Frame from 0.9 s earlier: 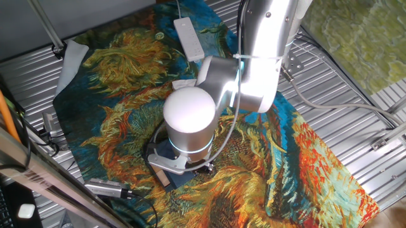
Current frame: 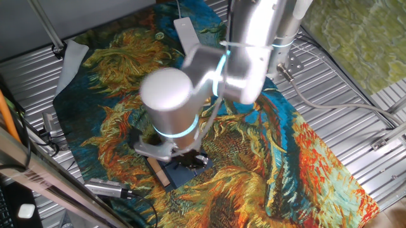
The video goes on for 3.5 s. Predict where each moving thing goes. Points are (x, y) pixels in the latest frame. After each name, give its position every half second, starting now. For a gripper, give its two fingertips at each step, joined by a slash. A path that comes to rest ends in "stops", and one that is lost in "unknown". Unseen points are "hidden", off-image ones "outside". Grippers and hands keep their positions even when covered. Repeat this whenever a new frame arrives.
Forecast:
gripper: (193, 167)/(193, 167) (200, 165)/(200, 165) stops

